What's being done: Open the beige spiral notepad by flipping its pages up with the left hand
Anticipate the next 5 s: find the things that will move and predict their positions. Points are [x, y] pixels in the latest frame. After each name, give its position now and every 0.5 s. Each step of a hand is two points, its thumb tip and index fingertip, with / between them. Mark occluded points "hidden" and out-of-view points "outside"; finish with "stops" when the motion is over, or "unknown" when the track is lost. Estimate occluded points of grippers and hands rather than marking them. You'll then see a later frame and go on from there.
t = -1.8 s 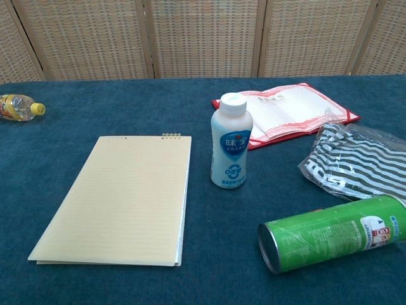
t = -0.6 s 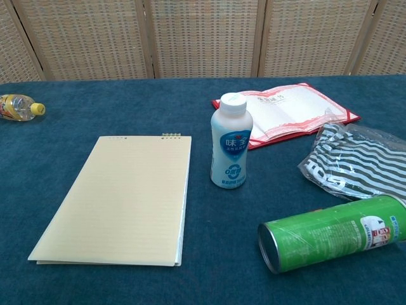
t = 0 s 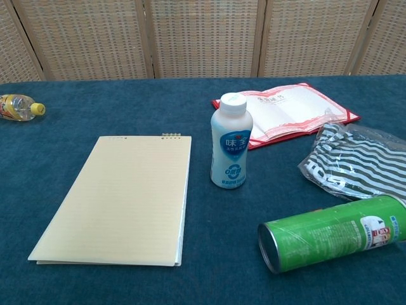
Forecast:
beige spiral notepad: [123, 203] [123, 203] [123, 203] [123, 203] [123, 203] [123, 203] [123, 202] [125, 195] [127, 187] [128, 180] [128, 176]
left robot hand: outside [0, 194]/[37, 120] [46, 235]/[84, 159] [74, 257]/[111, 181] [86, 264]/[121, 189] [94, 265]/[128, 194] [100, 262]/[132, 197] [103, 249]/[130, 199] [102, 234]/[127, 196] [103, 216]/[127, 192] [99, 196]/[122, 173]

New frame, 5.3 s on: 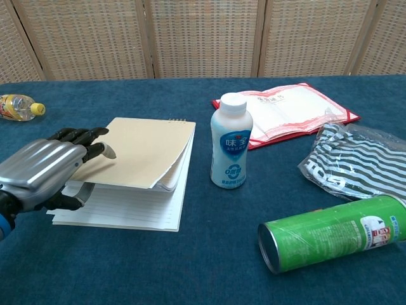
beige spiral notepad: [128, 176] [126, 176] [120, 176] [112, 180] [102, 191] [91, 207] [77, 224] [67, 238] [63, 248] [61, 247] [61, 232]
left robot hand: [93, 182]/[115, 158] [90, 166]/[102, 157] [81, 149]/[93, 143] [70, 146]/[83, 142] [60, 158]/[75, 156] [47, 175]/[64, 176] [24, 198]/[46, 199] [6, 225]/[23, 223] [0, 244]/[0, 240] [0, 216]/[5, 211] [8, 139]/[27, 133]

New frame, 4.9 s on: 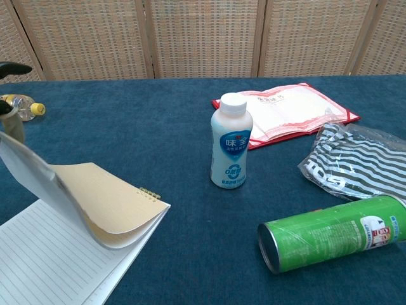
beige spiral notepad: [60, 238] [63, 208] [70, 194] [75, 179] [79, 174] [89, 175] [99, 184] [102, 196] stops
left robot hand: [0, 149]/[20, 144] [40, 97]/[56, 90] [62, 75]/[75, 66] [66, 59]/[78, 50] [82, 53]/[93, 44] [107, 48]/[118, 39] [123, 66]/[137, 34] [120, 70]/[134, 28] outside outside outside

